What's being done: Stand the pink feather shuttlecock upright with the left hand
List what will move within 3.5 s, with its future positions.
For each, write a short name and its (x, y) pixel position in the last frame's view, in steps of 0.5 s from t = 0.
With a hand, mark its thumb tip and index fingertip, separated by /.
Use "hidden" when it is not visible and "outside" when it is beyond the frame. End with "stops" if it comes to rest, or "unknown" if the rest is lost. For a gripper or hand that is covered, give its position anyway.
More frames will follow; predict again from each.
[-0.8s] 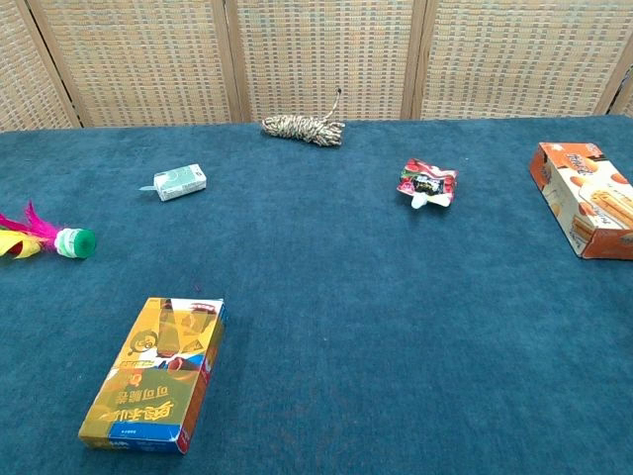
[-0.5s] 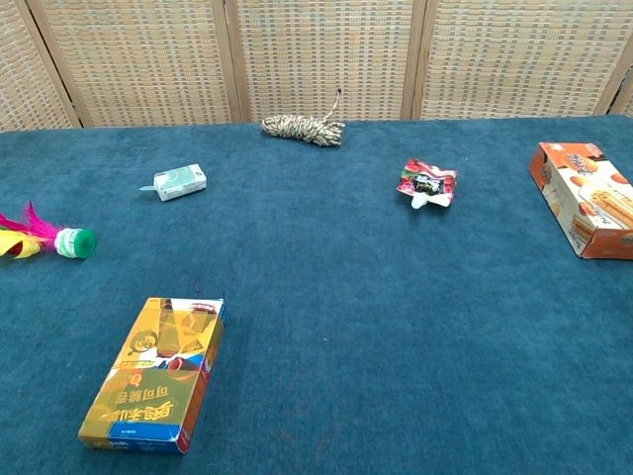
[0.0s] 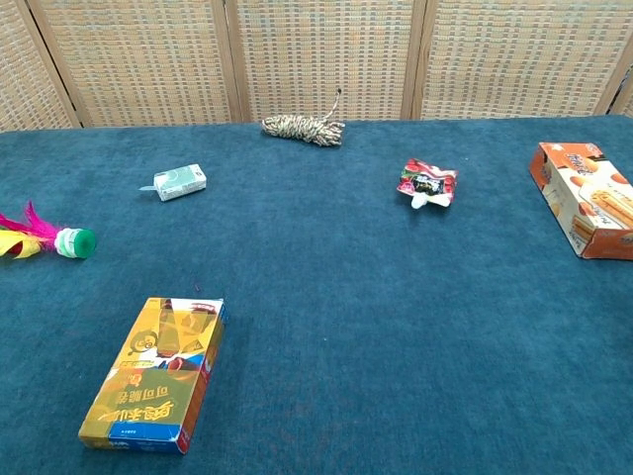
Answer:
pink feather shuttlecock: (36, 237) (36, 237) (36, 237) (34, 236) (28, 207) (54, 161) (101, 166) (124, 182)
left hand: outside outside outside (0, 202)/(2, 188) outside (35, 113)/(41, 99) (64, 138)/(71, 126) (75, 183)/(108, 139)

